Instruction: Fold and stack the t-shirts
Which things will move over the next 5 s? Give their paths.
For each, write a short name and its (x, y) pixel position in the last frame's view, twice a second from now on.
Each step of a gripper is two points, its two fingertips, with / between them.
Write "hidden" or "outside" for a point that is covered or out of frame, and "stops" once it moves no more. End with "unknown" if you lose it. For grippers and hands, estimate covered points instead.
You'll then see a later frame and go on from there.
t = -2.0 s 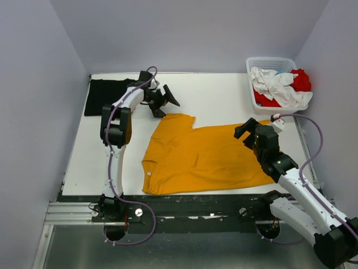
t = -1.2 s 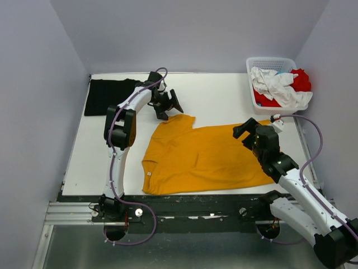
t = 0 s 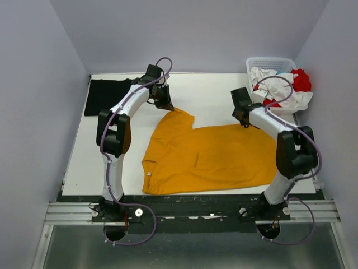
orange t-shirt: (208, 156) (208, 156) (208, 156) (208, 156) (208, 156) (212, 158) (214, 161) (216, 165) (216, 167) (215, 168) (214, 160)
robot's left gripper: (173, 110)/(173, 109) (171, 112)/(172, 112) (167, 109)/(168, 109) (167, 107)/(167, 107) (174, 112)/(174, 112) (181, 133)/(181, 133) (178, 143)/(179, 143) (172, 154)/(172, 154) (164, 169)/(166, 169) (158, 168)/(175, 169) (174, 160)/(189, 154)
robot's right gripper: (242, 115)/(259, 123) (248, 118)/(263, 124) (260, 122)/(269, 125) (264, 125)/(265, 125) (264, 124)/(264, 124) (266, 131)/(266, 131) (270, 133)/(270, 133) (273, 138)/(273, 138) (274, 148)/(277, 150) (265, 141)/(280, 155) (227, 137)/(241, 144)

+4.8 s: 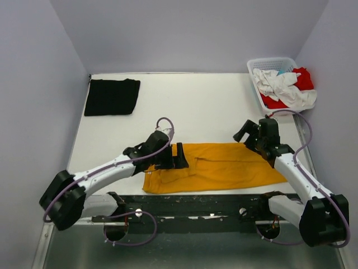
orange t-shirt: (215, 168) (212, 151) (211, 145) (209, 148) (205, 155) (205, 155) (198, 149) (197, 138) (203, 130) (206, 127) (206, 127)
robot's left gripper: (172, 166)/(188, 165) (176, 138)/(189, 129) (172, 127)/(186, 118) (173, 114)/(187, 106) (169, 113)/(183, 105) (139, 137)/(155, 129) (136, 168)/(150, 158) (135, 168)/(149, 159) (144, 166)/(159, 158) (174, 171)/(190, 170) (187, 182)/(197, 182)
robot's right gripper: (235, 136)/(250, 145) (222, 143)/(235, 150) (229, 138)/(245, 146) (227, 143)/(242, 152) (215, 160)/(232, 165) (180, 134)/(193, 121) (169, 137)/(181, 124) (169, 102)/(185, 102) (193, 87)/(208, 94) (201, 84)/(218, 90) (229, 129)/(246, 139)

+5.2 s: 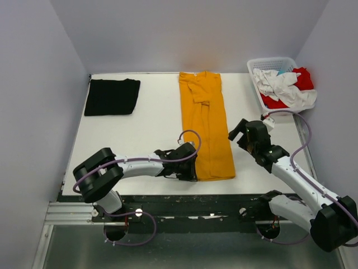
orange t-shirt: (206, 127) (204, 127) (202, 129) (199, 135) (199, 122) (200, 115) (199, 113) (199, 113) (199, 113) (199, 113) (199, 116)
robot's left gripper: (193, 180)/(196, 179) (188, 180)/(189, 180) (184, 181)/(184, 181) (179, 189)/(180, 189) (187, 150)/(188, 150) (184, 116)/(184, 116) (182, 113)/(182, 113) (172, 113)/(188, 110) (165, 143)/(181, 139) (175, 142)/(179, 140) (178, 143)/(179, 143)
robot's right gripper: (230, 133)/(246, 143) (226, 163)/(241, 170) (225, 181)/(225, 181) (220, 190)/(220, 190) (218, 152)/(219, 152) (222, 117)/(222, 117) (218, 111)/(219, 111) (210, 100)/(223, 106) (215, 135)/(229, 142) (217, 138)/(224, 144) (219, 145)/(219, 146)

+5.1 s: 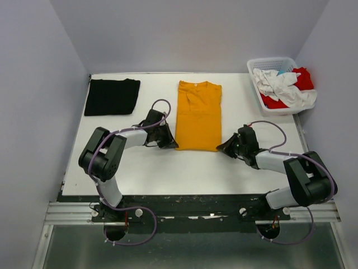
orange t-shirt: (199, 117) (194, 140) (193, 144) (192, 131) (192, 125) (192, 123) (192, 124) (192, 124) (193, 127) (193, 131) (194, 136)
robot's left gripper: (177, 147)/(177, 146) (178, 184)/(179, 184) (180, 173)/(180, 173) (177, 134)/(177, 134) (170, 114)/(170, 114) (170, 106)/(170, 106) (163, 112)/(178, 104) (170, 110)/(185, 103) (175, 108)/(188, 100) (171, 123)/(185, 114) (156, 123)/(172, 115)
robot's right gripper: (218, 148)/(218, 148) (215, 182)/(215, 182) (215, 168)/(216, 168) (215, 131)/(216, 131) (217, 107)/(217, 107) (214, 103)/(214, 104) (203, 103)/(217, 110) (199, 100)/(211, 105) (191, 100)/(203, 105) (193, 110)/(204, 116) (219, 103)/(233, 111)

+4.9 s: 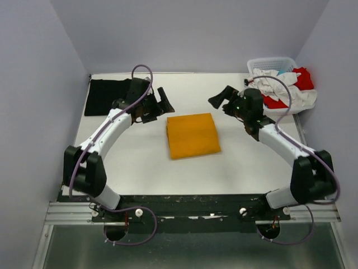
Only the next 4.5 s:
orange t-shirt: (194, 136) (194, 136) (196, 135) (180, 124) (143, 98) (133, 87) (125, 88) (116, 93) (114, 95) (114, 95)
robot's left gripper: (157, 118)/(174, 110) (161, 140)/(176, 132) (182, 139)/(183, 139) (165, 119)/(166, 119) (132, 88)/(133, 88) (118, 74)/(118, 74) (110, 80)/(111, 81) (87, 84)/(106, 82) (109, 100)/(126, 91) (137, 153)/(154, 149)
robot's right gripper: (210, 100)/(223, 106) (234, 114)/(248, 123) (237, 115)/(251, 125) (240, 115)/(255, 124) (238, 119)/(253, 129) (236, 122)/(252, 131) (236, 121)/(252, 131) (237, 122)/(253, 131) (241, 123)/(257, 133) (246, 138)/(261, 149)

